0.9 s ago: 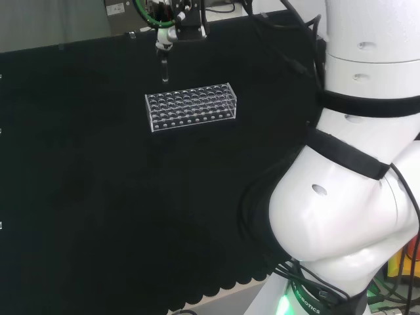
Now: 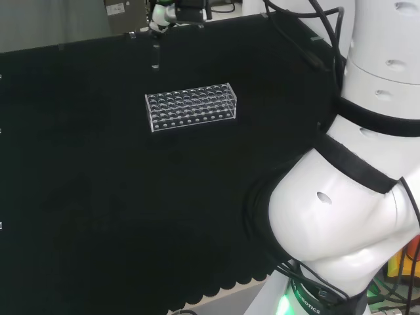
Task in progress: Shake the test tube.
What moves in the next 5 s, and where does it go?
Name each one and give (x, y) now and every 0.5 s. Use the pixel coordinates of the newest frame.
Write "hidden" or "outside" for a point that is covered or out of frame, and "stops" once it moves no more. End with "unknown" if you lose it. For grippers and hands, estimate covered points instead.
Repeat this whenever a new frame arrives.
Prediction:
clear test tube: (156, 52) (152, 52) (180, 42) (191, 39) (177, 44) (164, 50) (122, 49) (158, 54) (236, 55) (260, 50) (216, 53)
robot's hand: (155, 30) (135, 28) (177, 25) (226, 17) (236, 25) (180, 32) (121, 26) (155, 33) (231, 36) (262, 31) (204, 34)

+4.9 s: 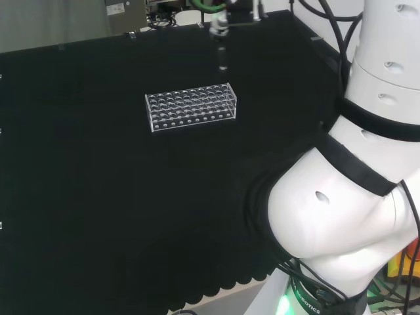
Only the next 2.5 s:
clear test tube: (221, 53) (195, 52) (168, 51) (179, 50) (199, 49) (220, 48)
robot's hand: (219, 34) (149, 29) (149, 29) (213, 30) (258, 21) (217, 29)

